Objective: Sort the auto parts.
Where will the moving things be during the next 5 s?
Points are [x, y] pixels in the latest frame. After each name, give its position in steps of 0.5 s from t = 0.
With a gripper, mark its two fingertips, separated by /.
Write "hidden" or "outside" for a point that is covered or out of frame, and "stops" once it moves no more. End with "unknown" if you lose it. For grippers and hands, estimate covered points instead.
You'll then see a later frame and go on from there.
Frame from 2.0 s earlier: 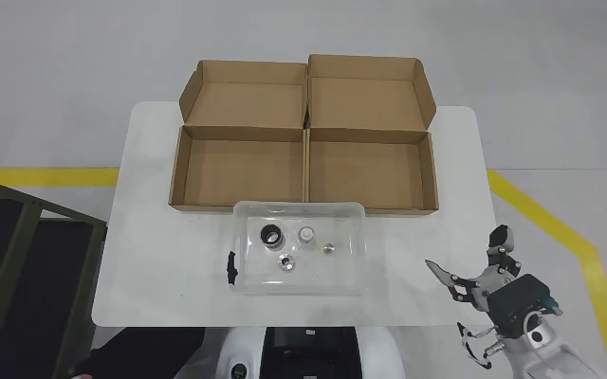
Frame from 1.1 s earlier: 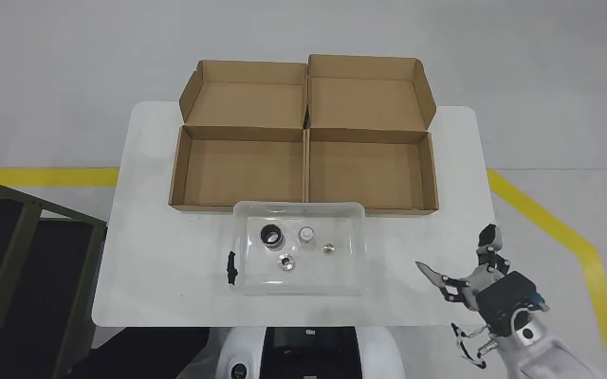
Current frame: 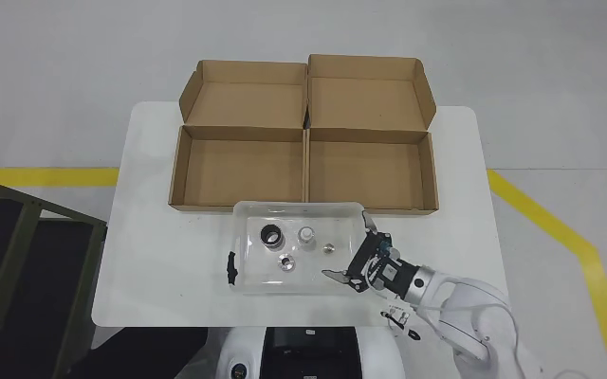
small amber vial with silver cap: [328, 249] [328, 249] hidden hidden hidden hidden hidden hidden hidden [308, 197] [305, 173]
robot's right gripper: [322, 275]/[359, 215] [321, 276]/[357, 216] [310, 281]/[335, 220] [311, 283]/[332, 223] [316, 277]/[335, 227] [319, 266]/[332, 234] [324, 255]/[330, 242] [322, 250]/[325, 242] [319, 240]/[322, 231] [305, 202]/[310, 193] [297, 183]/[302, 173]

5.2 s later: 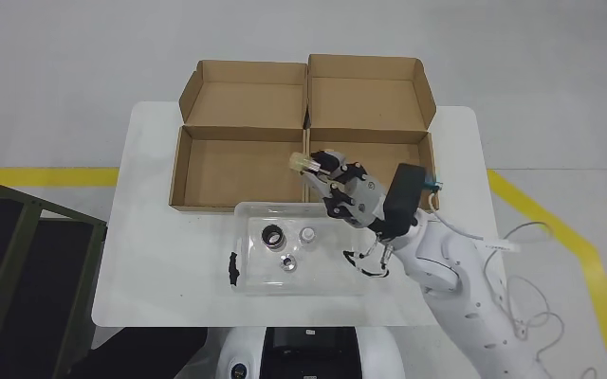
small amber vial with silver cap: [303, 163] [303, 174] [314, 179] [330, 174] hidden hidden hidden hidden hidden [332, 176] [332, 176]
robot's right gripper: [304, 168]/[310, 159] [296, 181]/[301, 171] [310, 184]/[314, 177] [325, 177]/[330, 171] [328, 176]/[332, 171] [327, 180]/[331, 174] [318, 185]/[333, 164] [308, 184]/[326, 155] [289, 250]/[306, 194] [292, 271]/[305, 220] [299, 264]/[311, 221]

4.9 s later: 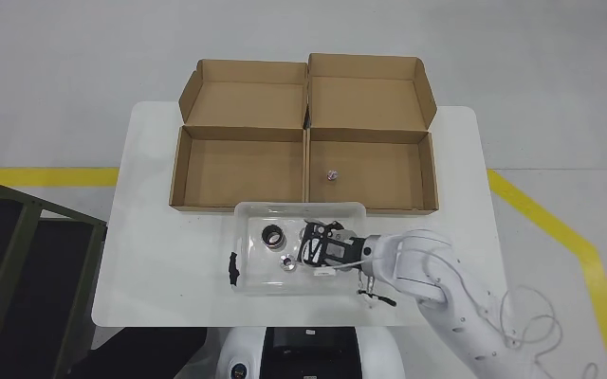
white-capped plastic bottle: [307, 237] [307, 236] [305, 236] [301, 234] [296, 221] [300, 199] [311, 188] [322, 176] [326, 172] [339, 170] [356, 169]
robot's right gripper: [298, 265]/[310, 221] [301, 260]/[312, 221] [300, 248]/[306, 227] [295, 243]/[301, 223] [285, 231]/[292, 209] [293, 203]/[304, 178] [317, 180]/[331, 153] [319, 181]/[332, 153] [311, 185]/[323, 162] [330, 174]/[343, 156] [346, 171]/[359, 157]

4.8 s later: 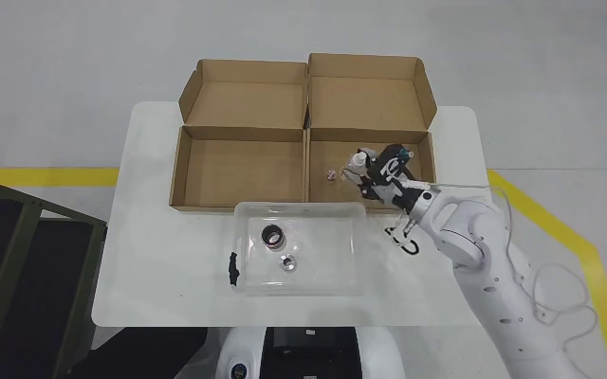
white-capped plastic bottle: [355, 168] [357, 171] [353, 173] [349, 176] stops
robot's right gripper: [343, 170]/[356, 155] [347, 174]/[359, 160] [344, 174]/[356, 162] [339, 178]/[351, 166] [334, 180]/[360, 152] [321, 189]/[354, 139] [289, 247]/[313, 185] [280, 272]/[297, 208] [284, 282]/[296, 227] [287, 282]/[297, 234] [284, 283]/[292, 243]

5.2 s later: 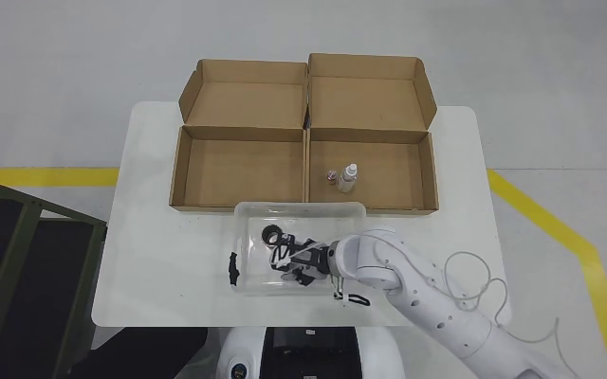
silver metal bushing: [288, 262] [287, 262] [282, 258] [269, 244] [263, 215] [288, 170] [301, 154] [305, 157] [296, 167] [270, 187] [254, 194]
robot's right gripper: [283, 280]/[290, 246] [282, 271]/[285, 254] [279, 266]/[282, 248] [262, 254]/[266, 235] [253, 222]/[259, 202] [278, 178]/[287, 157] [289, 164]/[301, 139] [293, 170]/[305, 143] [285, 177]/[295, 151] [257, 201]/[264, 178] [245, 205]/[251, 186]

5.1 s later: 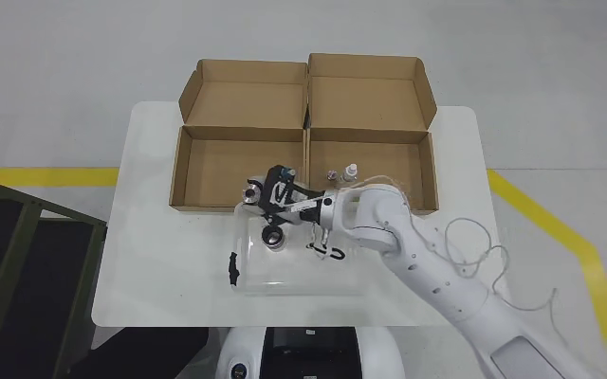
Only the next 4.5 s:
silver metal bushing: [251, 195] [246, 181] hidden hidden hidden hidden hidden hidden [247, 182] [247, 182]
robot's right gripper: [243, 204]/[249, 186] [238, 190]/[244, 173] [236, 184]/[242, 169] [236, 186]/[242, 172] [238, 187]/[245, 171] [227, 184]/[240, 153] [216, 195]/[230, 151] [237, 236]/[248, 178] [260, 264]/[267, 208] [273, 269]/[278, 219]

